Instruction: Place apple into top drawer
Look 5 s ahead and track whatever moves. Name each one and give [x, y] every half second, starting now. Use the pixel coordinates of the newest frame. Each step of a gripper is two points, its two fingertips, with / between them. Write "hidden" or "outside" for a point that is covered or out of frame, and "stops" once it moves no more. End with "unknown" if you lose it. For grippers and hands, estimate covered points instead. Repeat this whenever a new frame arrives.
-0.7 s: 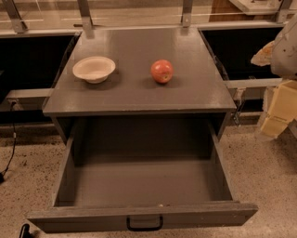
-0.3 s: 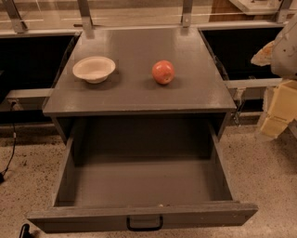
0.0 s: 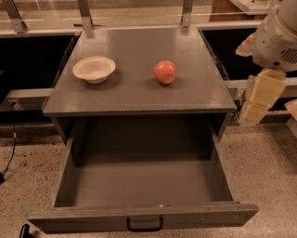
red apple: [166, 73] [164, 72] [163, 72] [164, 72] [164, 73] [165, 72] [165, 72] [163, 73] [158, 73] [148, 80] [136, 96]
robot gripper with yellow fingers: [246, 123]/[237, 53] [212, 103]/[204, 43] [192, 95]/[188, 42] [180, 93]/[179, 45] [168, 91]/[170, 48] [163, 88]/[168, 51] [157, 86]/[166, 54] [158, 84]/[163, 63] [155, 83]/[158, 63] [147, 93]/[147, 66] [138, 111]/[133, 80]

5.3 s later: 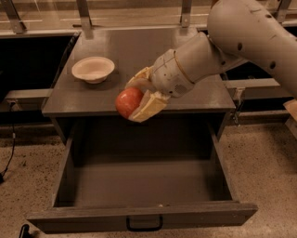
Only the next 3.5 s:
red apple: [130, 103] [133, 124] [134, 150] [134, 156] [135, 162] [135, 166] stops
robot gripper with yellow fingers: [132, 119]/[127, 87] [133, 138]/[129, 110] [135, 162]/[131, 137] [135, 169]/[132, 144] [135, 175]/[132, 151] [135, 180]/[133, 156] stops

